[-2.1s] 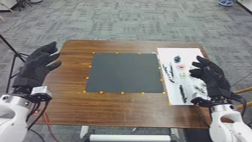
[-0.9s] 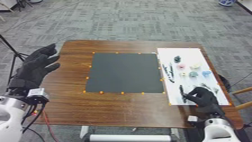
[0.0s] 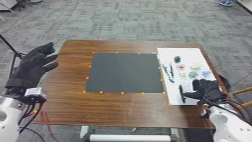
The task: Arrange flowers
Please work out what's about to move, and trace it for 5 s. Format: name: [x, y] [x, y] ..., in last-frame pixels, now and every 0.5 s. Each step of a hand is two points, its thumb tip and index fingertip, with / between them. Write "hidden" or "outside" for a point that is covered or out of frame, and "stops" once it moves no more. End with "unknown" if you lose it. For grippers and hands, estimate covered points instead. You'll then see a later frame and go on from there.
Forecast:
single green stem: [183, 94] [183, 94] [183, 94] hidden hidden [184, 91] [184, 91] [184, 87] [184, 81] [184, 75] [150, 72]
left hand: [43, 55]/[54, 50] [41, 54]/[53, 49] [41, 54]/[52, 49] [40, 53]/[51, 48] [40, 53]/[51, 48] [39, 53]/[51, 48] [39, 53]/[51, 48] [39, 53]/[51, 48] [39, 53]/[51, 49] [38, 53]/[51, 49] [49, 44]/[61, 40]
right hand: [183, 94]/[194, 88] [177, 96]/[187, 89] [177, 101]/[185, 93] [175, 101]/[180, 94] [177, 99]/[181, 93] [181, 97]/[186, 91] [180, 95]/[188, 89] [179, 90]/[188, 85] [180, 84]/[186, 79] [180, 77]/[184, 73] [147, 76]/[151, 71]

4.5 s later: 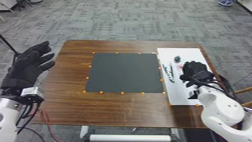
single green stem: [184, 75] [150, 72] [117, 68] [107, 71] [104, 75] [100, 80] hidden hidden hidden [103, 83] [103, 83]
left hand: [38, 53]/[51, 49] [49, 44]/[61, 40] [60, 35]/[70, 31] [67, 34]/[77, 30] [73, 35]/[83, 32] [79, 35]/[89, 33] [79, 35]/[89, 33] [79, 35]/[89, 32] [64, 38]/[75, 34] [51, 41]/[63, 36] [49, 46]/[61, 41]
right hand: [180, 77]/[184, 73] [147, 76]/[151, 71] [113, 74]/[117, 69] [104, 76]/[107, 72] [100, 80]/[104, 75] [96, 84]/[100, 79] [96, 83]/[101, 79] [96, 82]/[102, 78] [117, 68]/[126, 63] [145, 60]/[157, 55] [196, 76]/[209, 71]

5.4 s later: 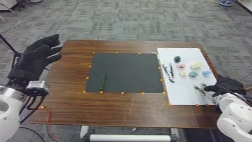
three-branched green sprig: [207, 92] [207, 92] [190, 83] [172, 73] [142, 73] [125, 80] [117, 82] stops
left hand: [47, 47]/[59, 42] [48, 47]/[60, 43] [47, 46]/[59, 42] [46, 45]/[58, 40] [48, 43]/[60, 39] [51, 40]/[63, 36] [56, 32]/[67, 28] stops
right hand: [204, 89]/[217, 83] [205, 95]/[215, 91] [190, 86]/[198, 82] [175, 76]/[180, 72] [143, 75]/[147, 71] [124, 80]/[128, 77] [117, 80]/[121, 77] [116, 78]/[122, 74] [115, 75]/[123, 70] [114, 79]/[117, 77] [114, 85]/[109, 85]

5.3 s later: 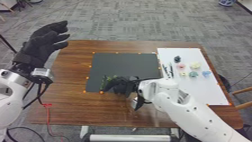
three-branched green sprig: [117, 84] [117, 84] [117, 84] [117, 84] [117, 84] [118, 84] [119, 84] [121, 84] stops
right hand: [114, 88]/[104, 91] [116, 87]/[108, 88] [117, 85]/[111, 86] [117, 85]/[111, 87] [117, 86]/[111, 88] [117, 85]/[111, 88] [119, 90]/[112, 93] [120, 96]/[112, 98] [122, 101]/[113, 104] [125, 98]/[116, 101] [127, 95]/[119, 99]

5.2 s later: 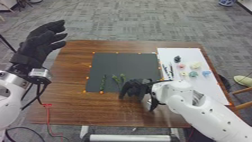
left hand: [52, 32]/[65, 28] [52, 34]/[64, 30] [52, 35]/[64, 31] [51, 39]/[63, 36] [51, 44]/[62, 41] [50, 46]/[62, 43] [41, 47]/[54, 43] [40, 48]/[52, 46] [41, 50]/[53, 47] stops
right hand: [128, 93]/[120, 98] [130, 93]/[122, 95] [132, 93]/[124, 93] [156, 85]/[158, 83] [178, 77]/[190, 74] [171, 78]/[182, 73] [166, 76]/[173, 72] [163, 77]/[167, 72] [153, 76]/[157, 70] [151, 73]/[159, 68] [160, 77]/[170, 72]

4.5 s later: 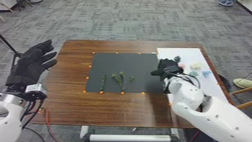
forked dark green sprig: hidden [169, 73] [169, 73] [162, 74] [156, 77] [150, 79] [145, 81] [143, 81] stops
right hand: [151, 73]/[159, 68] [160, 77]/[170, 72] [161, 80]/[165, 76] [157, 79]/[160, 75] [150, 84]/[154, 79] [145, 86]/[149, 80] [140, 86]/[143, 81] [138, 88]/[142, 83] [138, 88]/[142, 83] [142, 85]/[146, 79] [161, 76]/[166, 67]

